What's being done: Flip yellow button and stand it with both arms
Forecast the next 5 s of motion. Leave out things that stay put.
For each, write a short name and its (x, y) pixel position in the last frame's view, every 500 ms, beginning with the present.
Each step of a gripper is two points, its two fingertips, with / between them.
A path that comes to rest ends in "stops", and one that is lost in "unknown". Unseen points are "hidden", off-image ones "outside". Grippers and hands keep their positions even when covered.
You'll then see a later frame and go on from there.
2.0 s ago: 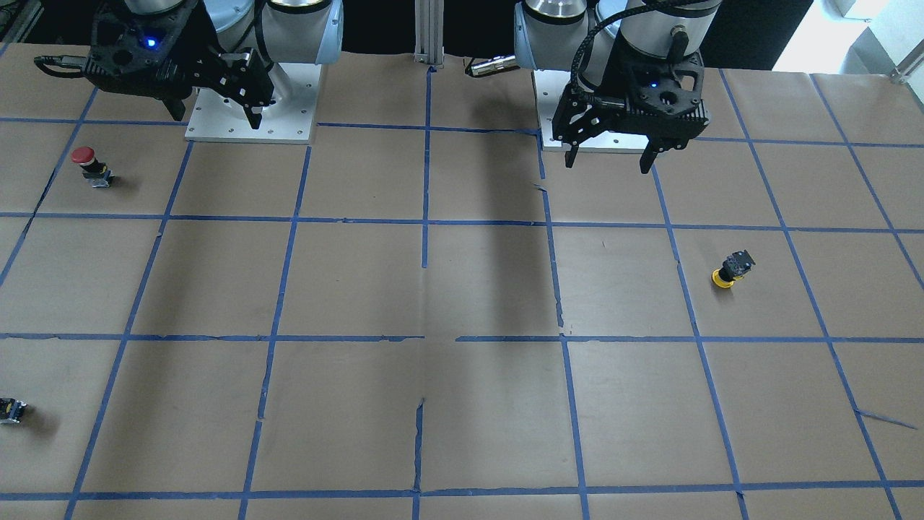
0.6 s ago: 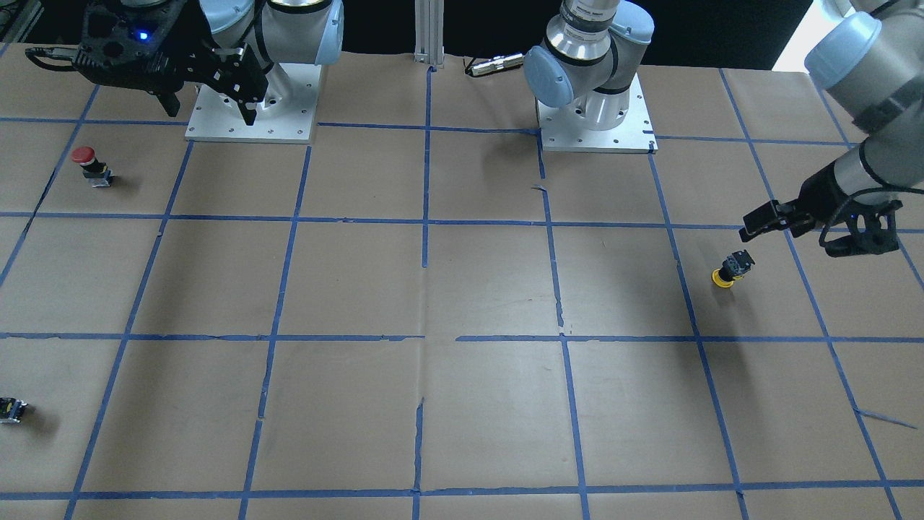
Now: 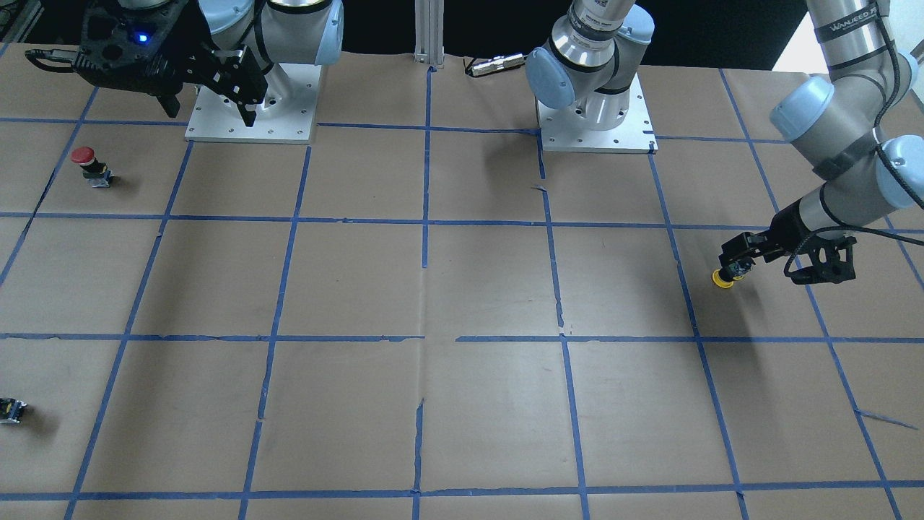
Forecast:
yellow push button: (732, 270) (685, 267) (619, 263) (553, 259) (484, 215) (414, 160) (345, 105) (325, 94) (311, 89) (298, 84) (296, 84)
robot's left gripper: (761, 258)/(721, 261) (744, 260)/(721, 262) (709, 261)/(695, 260) (578, 254)/(569, 250) (461, 202)/(459, 196) (382, 131)/(385, 123) (352, 100)/(357, 90) (320, 83)/(324, 71) (312, 83)/(316, 72) stops
robot's right gripper: (249, 122)/(180, 114) (249, 122)/(180, 113) (249, 122)/(181, 113) (248, 124)/(180, 114) (218, 133)/(159, 115) (245, 135)/(208, 112) (249, 133)/(238, 105) (256, 115)/(258, 86) (265, 103)/(268, 75) (270, 102)/(273, 76) (279, 101)/(280, 88)

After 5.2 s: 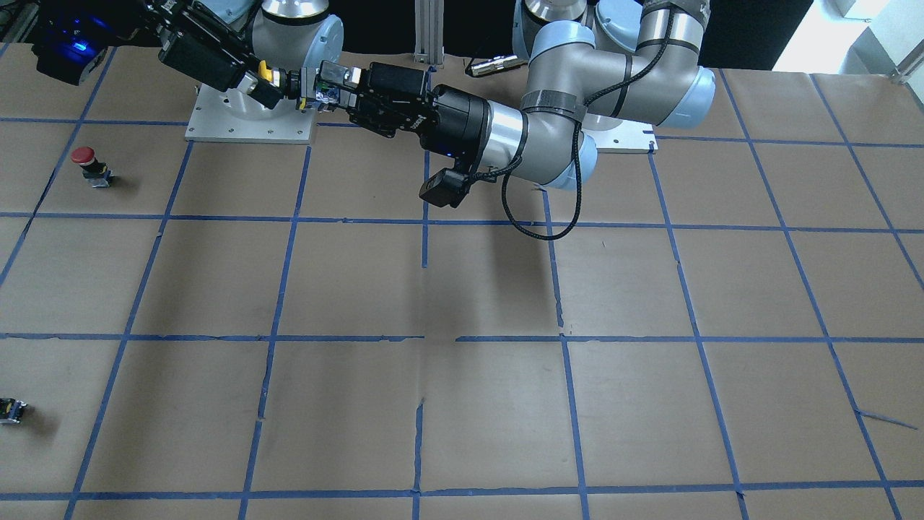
yellow push button: (296, 84) (269, 105) (217, 133) (144, 168) (83, 202) (63, 233) (44, 264) (48, 269) (54, 271) stops
robot's left gripper: (313, 85)/(317, 70) (329, 100)/(325, 64) (378, 146)/(334, 111) (524, 181)/(461, 172) (617, 202)/(545, 201) (624, 201)/(552, 202) (646, 203)/(572, 206) (652, 198)/(581, 202) stops
robot's right gripper: (278, 101)/(279, 88) (263, 113)/(260, 103) (201, 139)/(186, 138) (133, 175)/(110, 182) (94, 195)/(68, 206) (66, 225)/(42, 239) (54, 259)/(30, 273) (55, 264)/(32, 277) (60, 266)/(38, 279) (66, 265)/(40, 282) (63, 248)/(14, 275)

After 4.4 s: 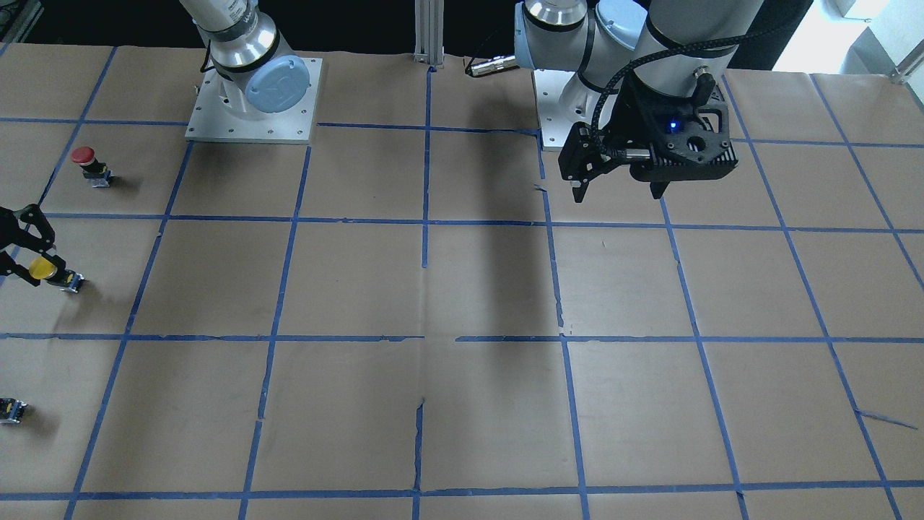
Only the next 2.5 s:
robot's right gripper: (65, 267)/(42, 281) (67, 252)/(20, 280) (51, 227)/outside (82, 195)/(23, 200) (188, 163)/(126, 152) (263, 129)/(197, 117)

